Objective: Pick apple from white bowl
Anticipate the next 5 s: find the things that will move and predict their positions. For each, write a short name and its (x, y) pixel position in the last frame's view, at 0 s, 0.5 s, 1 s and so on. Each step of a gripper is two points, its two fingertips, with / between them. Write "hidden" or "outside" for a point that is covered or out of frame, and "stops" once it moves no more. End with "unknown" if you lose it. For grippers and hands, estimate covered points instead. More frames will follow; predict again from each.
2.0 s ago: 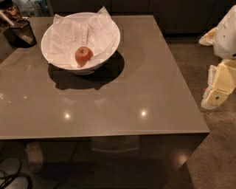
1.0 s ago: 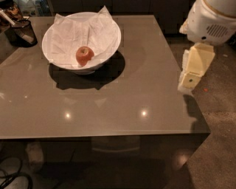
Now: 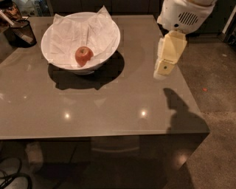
robot gripper with yellow fingers: (160, 77)/(163, 68) (142, 65)/(145, 59) (130, 58)/(133, 52) (120, 51)/(124, 47) (111, 45)/(115, 41) (105, 41)/(108, 39) (99, 40)/(102, 37) (93, 38)/(96, 36) (88, 39)/(91, 37) (85, 41)/(88, 38) (82, 42)/(84, 39)

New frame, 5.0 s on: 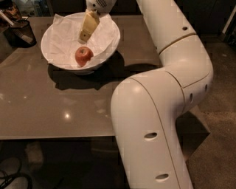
robot gripper with yellow fingers: (82, 42)/(84, 39) (83, 46)/(85, 42) (83, 49)/(86, 45) (84, 51)/(86, 46) (84, 54)/(87, 48) (84, 56)/(87, 50) (83, 58)/(86, 51) (83, 60)/(85, 52) (83, 62)/(86, 54) (84, 62)/(87, 54) (84, 63)/(87, 55)

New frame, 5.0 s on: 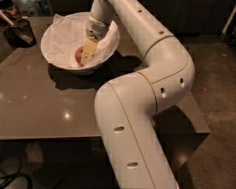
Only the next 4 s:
red apple: (84, 56) (84, 56) (84, 56) (84, 56) (84, 56) (84, 56) (84, 56) (84, 54) (83, 49)
robot gripper with yellow fingers: (84, 63)/(87, 55) (81, 64)/(84, 55) (80, 64)/(83, 55) (80, 65)/(83, 56) (80, 66)/(83, 56) (80, 65)/(83, 57) (81, 65)/(83, 57) (79, 62)/(82, 54) (76, 55)/(81, 49)

